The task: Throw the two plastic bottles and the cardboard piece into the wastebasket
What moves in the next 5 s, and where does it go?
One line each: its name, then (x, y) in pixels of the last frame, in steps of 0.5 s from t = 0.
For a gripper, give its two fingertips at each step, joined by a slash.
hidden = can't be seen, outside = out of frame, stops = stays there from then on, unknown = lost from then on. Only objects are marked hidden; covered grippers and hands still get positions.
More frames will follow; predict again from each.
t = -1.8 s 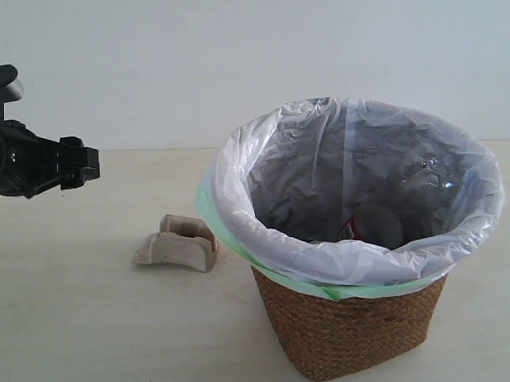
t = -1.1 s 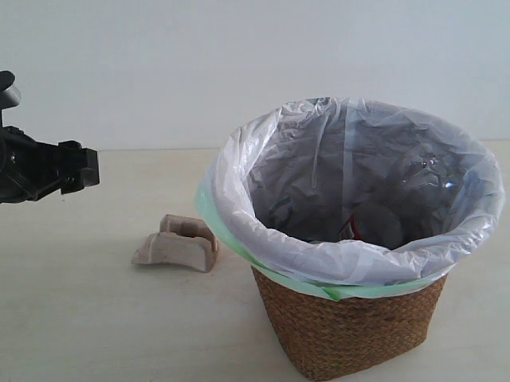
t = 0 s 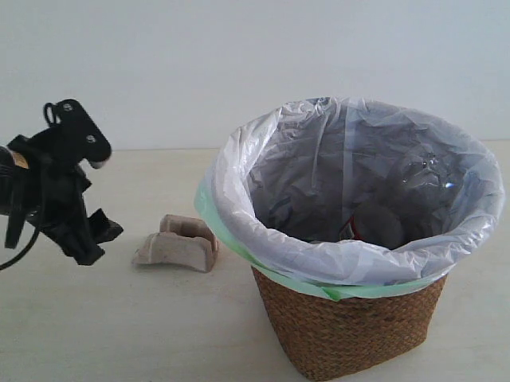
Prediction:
robot's left gripper: (85, 191)/(114, 234) (138, 193)/(139, 249) (147, 221)/(145, 278) (159, 197)/(158, 250) (161, 215)/(160, 247) (184, 192)/(183, 221) (169, 215)/(168, 235) (173, 198)/(173, 230) (175, 209)/(172, 248) (178, 217)/(174, 255) (177, 232)/(174, 270)

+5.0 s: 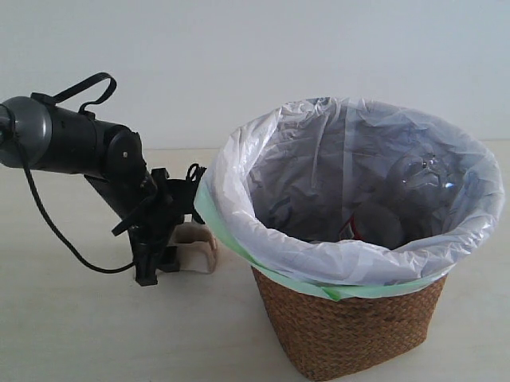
robot's left gripper: (177, 232)/(174, 270) (162, 243)/(164, 266) outside/(18, 148) (14, 155)/(45, 156) outside (163, 1)/outside outside/(58, 130) outside outside outside outside

